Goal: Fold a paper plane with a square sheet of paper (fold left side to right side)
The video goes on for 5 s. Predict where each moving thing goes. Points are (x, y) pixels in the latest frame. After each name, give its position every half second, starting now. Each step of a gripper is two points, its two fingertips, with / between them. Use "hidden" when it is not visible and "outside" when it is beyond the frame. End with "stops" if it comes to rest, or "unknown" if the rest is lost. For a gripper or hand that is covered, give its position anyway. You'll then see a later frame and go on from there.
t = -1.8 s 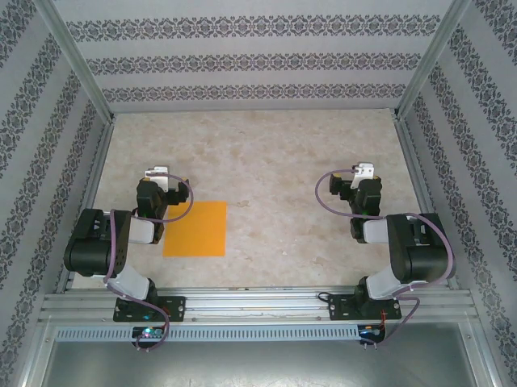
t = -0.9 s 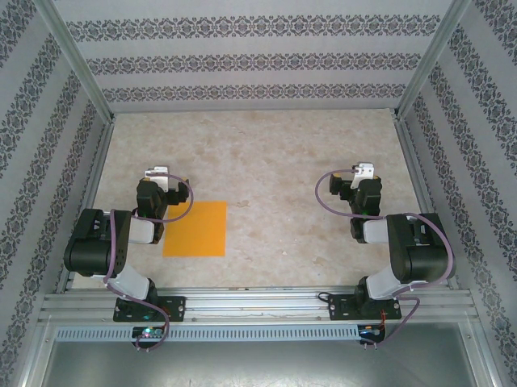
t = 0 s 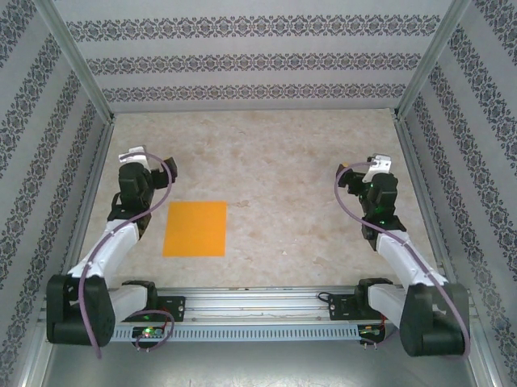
orange paper sheet: (195, 228) (195, 228) (197, 227) (213, 221) (237, 216) (246, 215) (256, 213) stops
robot's left gripper: (138, 167)/(167, 160) (178, 209)/(196, 200) (198, 237)/(211, 230) (215, 230)/(223, 224) (250, 224)/(258, 218) (261, 214)/(271, 208) (236, 217)/(244, 213) (237, 225)/(244, 222) (238, 225)/(245, 222) (241, 225)/(247, 222) (242, 225)/(249, 221)
robot's right gripper: (345, 165)/(374, 170) (320, 184)/(340, 194) (308, 187)/(330, 195) (313, 187)/(336, 194) (316, 189)/(341, 198) (310, 184)/(335, 192) (276, 190)/(302, 190) (262, 198)/(288, 192) (262, 203)/(287, 197) (255, 211)/(275, 208) (254, 212)/(266, 212)

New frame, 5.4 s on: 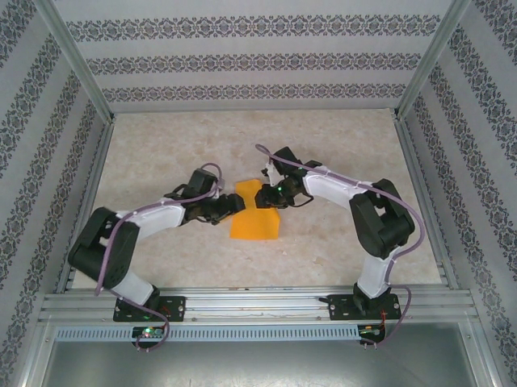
orange paper sheet: (254, 210) (265, 201) (273, 187) (267, 179) (257, 175) (256, 181) (254, 202) (251, 209) (254, 209) (261, 207) (260, 210)
robot's left gripper: (231, 216)/(245, 209) (216, 193)/(230, 187) (226, 186)/(237, 184) (235, 165)/(241, 171) (240, 167)/(241, 169) (241, 171)/(242, 171) (236, 208)/(236, 207) (235, 209)/(235, 209) (236, 205)/(244, 202) (252, 201)/(264, 198) (255, 208)/(265, 205)
robot's right gripper: (258, 206)/(266, 207) (269, 188)/(273, 189) (275, 171)/(277, 172) (269, 172)/(269, 172) (270, 162)/(270, 162) (284, 156)/(290, 159) (293, 186)/(301, 189) (275, 210)/(276, 210) stops

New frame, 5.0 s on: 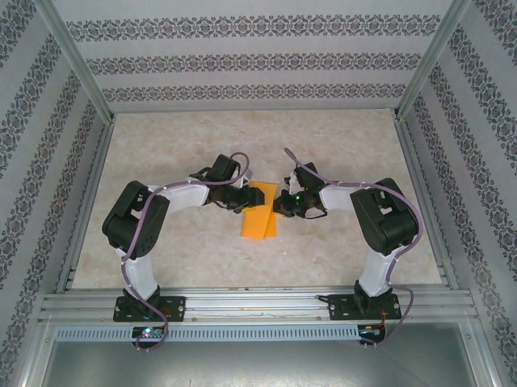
robot's right gripper: (273, 211)/(273, 211) (274, 205)/(276, 206) (271, 200)/(277, 204) (267, 207)/(272, 210) (269, 208)/(269, 208) (270, 207)/(270, 207) (271, 209)/(272, 209) (272, 206)/(278, 209) (289, 198)/(298, 202) stops

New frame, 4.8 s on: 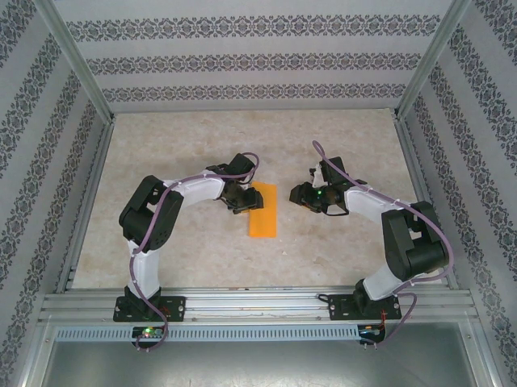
robot's left gripper: (249, 212)/(260, 210) (249, 212)/(260, 210) (249, 212)/(260, 210) (249, 212)/(260, 209) (241, 201)/(257, 198) (261, 208)/(264, 207) (258, 215)/(260, 215) (252, 216)/(254, 215) (250, 212)/(250, 212) (258, 216)/(258, 216) (258, 216)/(258, 216)
robot's right gripper: (291, 199)/(300, 204) (284, 204)/(290, 207) (271, 209)/(271, 209) (272, 214)/(272, 214) stops

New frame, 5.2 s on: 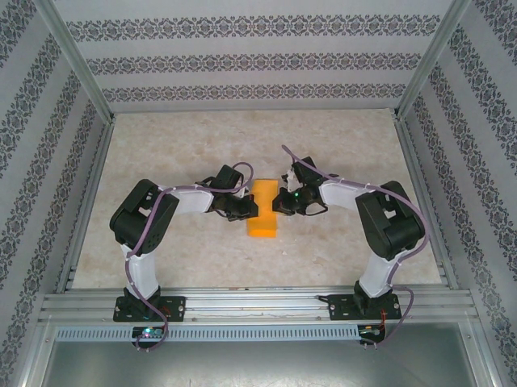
robot's left gripper: (258, 216)/(258, 216) (258, 216)/(258, 216) (258, 216)/(258, 216) (257, 218)/(257, 218) (252, 227)/(252, 227) (249, 235)/(250, 235) (247, 240)/(248, 240) (246, 231)/(247, 231) (257, 220)/(257, 220) (259, 223)/(259, 223) (260, 224)/(260, 224)
robot's right gripper: (273, 211)/(273, 211) (261, 204)/(261, 204) (261, 203)/(261, 204) (262, 204)/(262, 204) (261, 204)/(262, 204) (261, 206)/(261, 206) (261, 206)/(261, 206) (262, 204)/(262, 204) (262, 204)/(262, 204) (267, 193)/(267, 193) (273, 224)/(273, 224)

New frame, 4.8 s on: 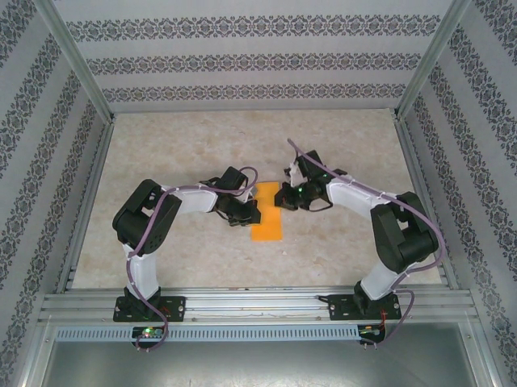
robot's left gripper: (260, 224)/(260, 224) (260, 224)/(260, 224) (263, 215)/(263, 215) (262, 211)/(262, 211) (260, 212)/(261, 212) (255, 203)/(256, 203) (253, 190)/(253, 190) (254, 185)/(254, 185) (253, 180)/(253, 180) (239, 177)/(239, 177) (250, 198)/(250, 198)
robot's right gripper: (274, 205)/(275, 205) (270, 228)/(270, 228) (272, 231)/(273, 231) (272, 231)/(273, 231) (273, 231)/(273, 231) (273, 230)/(273, 230) (272, 229)/(272, 229) stops

